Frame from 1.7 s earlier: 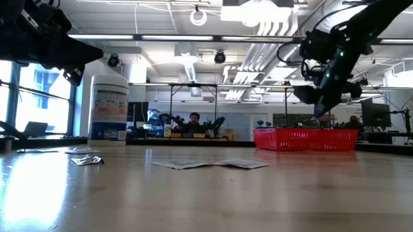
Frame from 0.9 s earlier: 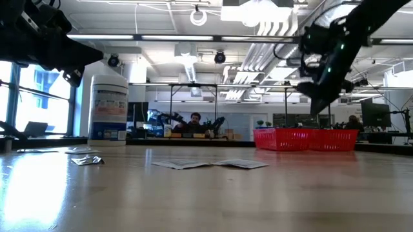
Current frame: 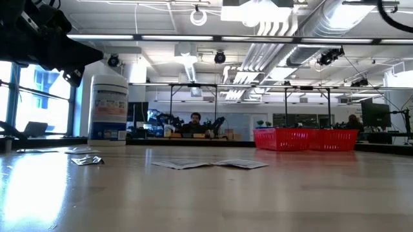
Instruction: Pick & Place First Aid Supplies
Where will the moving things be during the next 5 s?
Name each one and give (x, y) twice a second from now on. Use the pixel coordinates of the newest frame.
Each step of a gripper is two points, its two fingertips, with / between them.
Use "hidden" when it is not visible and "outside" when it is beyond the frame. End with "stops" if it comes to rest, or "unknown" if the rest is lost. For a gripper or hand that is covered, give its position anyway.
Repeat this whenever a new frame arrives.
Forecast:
small white packet: hidden hidden hidden (314, 157) (311, 157) (311, 157) (308, 156) (305, 155) (297, 139) (289, 117) (292, 106)
robot's right gripper: outside outside outside (332, 161)/(332, 161) (299, 143)/(299, 143) (299, 150)/(301, 147) (296, 159)/(298, 157) (305, 169)/(305, 166) (299, 160)/(299, 160) (283, 108)/(283, 108) (289, 103)/(289, 103)

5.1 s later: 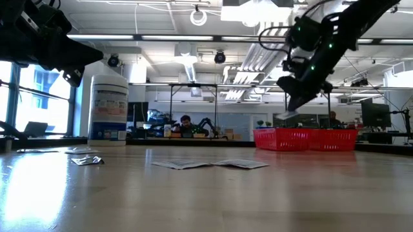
small white packet: (287, 115) (281, 126) (279, 127) hidden hidden hidden hidden hidden hidden hidden hidden
white printed sachet: (240, 164) (240, 164) (240, 164) (240, 164) (240, 164) (240, 164) (238, 163) (238, 163) (245, 162) (254, 162) (254, 162)
robot's right gripper: (288, 111)/(288, 111) (278, 123)/(278, 123) (272, 124)/(272, 124) (274, 125)/(277, 123) (243, 96)/(244, 97) (232, 133)/(229, 135) (236, 161)/(232, 160) (238, 168)/(236, 166) (237, 167)/(237, 167) (232, 144)/(231, 144) (233, 145)/(230, 144)

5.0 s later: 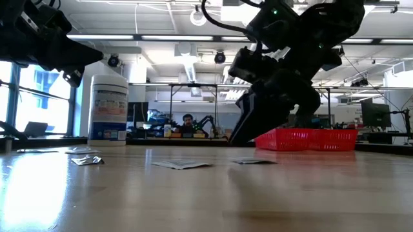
white printed sachet: (254, 162) (254, 162) (253, 161) (250, 160) (250, 159) (246, 151) (248, 152) (253, 155) (257, 159) stops
robot's right gripper: (233, 145)/(230, 144) (234, 146)/(230, 145) (229, 150)/(224, 149) (234, 163)/(229, 162) (237, 169)/(236, 169) (226, 139)/(226, 139) (227, 134)/(227, 134) (241, 152)/(240, 151) (253, 150)/(248, 147) (243, 149)/(240, 148) (250, 156)/(246, 154)

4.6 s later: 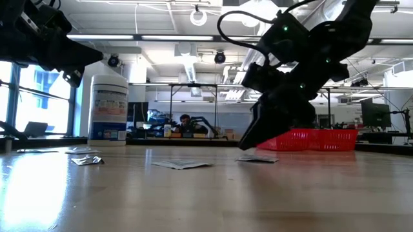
white printed sachet: (257, 159) (256, 159) (254, 159) (250, 158) (246, 158) (250, 138) (265, 118) (278, 123) (285, 133) hidden hidden
robot's right gripper: (241, 149)/(239, 148) (250, 155)/(246, 154) (244, 150)/(240, 149) (248, 176)/(245, 174) (247, 175)/(247, 175) (244, 126)/(244, 126) (262, 102)/(262, 102) (279, 109)/(279, 109) (283, 120)/(284, 120) (257, 104)/(259, 105) (226, 70)/(222, 76)

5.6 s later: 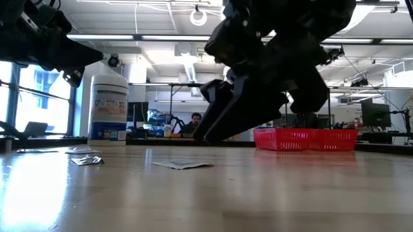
white printed sachet: (182, 164) (183, 164) (181, 162) (188, 139) (199, 104) hidden hidden hidden hidden hidden hidden
robot's right gripper: (209, 141)/(197, 139) (211, 159)/(197, 156) (208, 175)/(200, 172) (206, 175)/(205, 175) (208, 104)/(208, 104) (267, 106)/(267, 106) (281, 135)/(282, 135) (279, 131)/(282, 129) (265, 100)/(266, 102) (348, 31)/(321, 54) outside

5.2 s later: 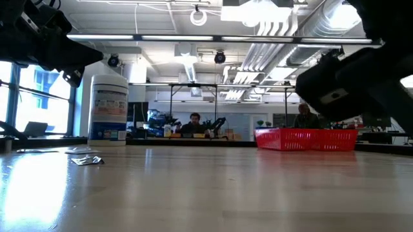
white printed sachet: hidden hidden hidden (357, 183) (284, 166) (274, 164) (261, 162) (264, 144) (272, 121) (277, 108) hidden
robot's right gripper: outside outside outside/(401, 214) (299, 187)/(280, 178) (261, 157)/(252, 153) (256, 175)/(248, 171) (251, 185)/(249, 184) (244, 151)/(244, 151) (257, 97)/(257, 97) (280, 116)/(280, 116) (280, 130)/(281, 129)

